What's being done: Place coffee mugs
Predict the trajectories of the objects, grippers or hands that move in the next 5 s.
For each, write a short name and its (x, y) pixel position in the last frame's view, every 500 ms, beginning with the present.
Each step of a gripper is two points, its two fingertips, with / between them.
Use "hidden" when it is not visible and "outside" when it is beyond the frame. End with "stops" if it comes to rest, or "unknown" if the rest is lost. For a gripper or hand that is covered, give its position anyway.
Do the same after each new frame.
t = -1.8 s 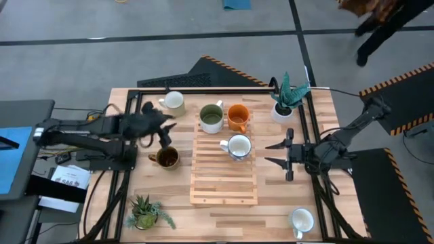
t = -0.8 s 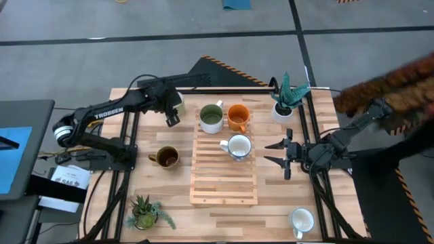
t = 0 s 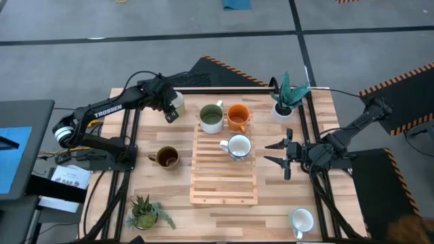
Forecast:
pale green mug: (174, 104) (172, 102) (170, 105) (168, 109) (178, 131) (199, 154) (204, 143) (204, 143) (205, 143) (207, 143) (209, 143)
robot's left gripper: (172, 103)/(175, 108) (174, 107)/(176, 112) (172, 108)/(173, 111) (172, 104)/(172, 105) (178, 145)/(178, 146) (202, 169)/(202, 169) (205, 155)/(205, 155) (205, 155)/(205, 156) (205, 154)/(205, 156) (209, 150)/(207, 156) (211, 145)/(209, 151)

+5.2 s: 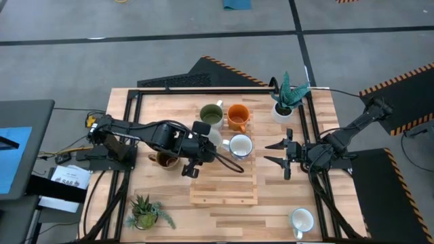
brown mug: (167, 158) (167, 158) (167, 158) (167, 158) (167, 158) (167, 158) (167, 158) (167, 158) (165, 160) (180, 174) (197, 179)
robot's left gripper: (210, 147)/(208, 153) (210, 147)/(208, 154) (208, 141)/(207, 149) (190, 134)/(189, 142) (181, 145)/(180, 152) (176, 150)/(175, 157) (175, 166)/(175, 171) (174, 164)/(174, 170) (170, 172)/(170, 173) (170, 188)/(170, 189) (199, 195)/(198, 196)

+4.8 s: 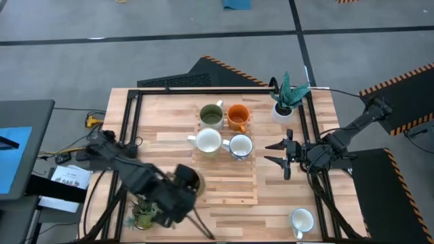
brown mug: (191, 183) (205, 174) stops
robot's left gripper: (188, 197)/(188, 198) (202, 187)/(202, 188) (203, 184)/(202, 188) (207, 180)/(205, 186) (210, 179)/(205, 189) (197, 165)/(194, 176) (184, 154)/(182, 165) (170, 153)/(169, 162) (170, 157)/(168, 166) stops
robot's right gripper: (264, 156)/(265, 147) (265, 156)/(266, 148) (265, 156)/(266, 148) (265, 156)/(266, 148) (265, 156)/(266, 148) (265, 156)/(266, 148) (265, 158)/(266, 149) (264, 154)/(265, 146) (285, 195)/(285, 188) (300, 213)/(302, 206) (300, 216)/(302, 208)

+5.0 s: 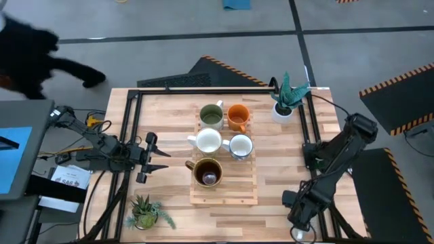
light blue mug: (301, 222) (299, 224) (262, 201) (243, 181) (241, 180) stops
robot's left gripper: (170, 157)/(169, 166) (170, 157)/(169, 166) (170, 157)/(169, 166) (170, 157)/(169, 166) (170, 157)/(168, 166) (170, 158)/(168, 167) (170, 158)/(168, 167) (170, 156)/(169, 165) (170, 155)/(169, 165) (175, 143)/(175, 144) (177, 149)/(177, 149)
robot's right gripper: (300, 216)/(302, 208) (303, 218)/(303, 217) (267, 193)/(267, 191) (247, 171)/(248, 170) (243, 173)/(243, 169) (241, 169)/(242, 163) (252, 163)/(253, 157) (265, 144)/(267, 138) (280, 143)/(282, 138) (276, 139)/(277, 134) (278, 143)/(279, 138)

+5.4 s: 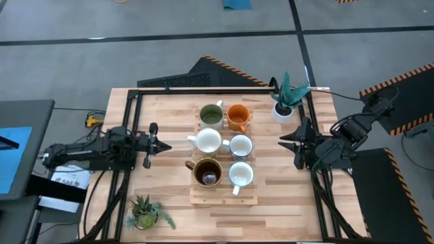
robot's right gripper: (278, 144)/(279, 139) (278, 144)/(279, 139) (279, 144)/(280, 139) (280, 150)/(280, 150) (271, 148)/(271, 148) (270, 149)/(270, 149) (270, 152)/(270, 152) stops

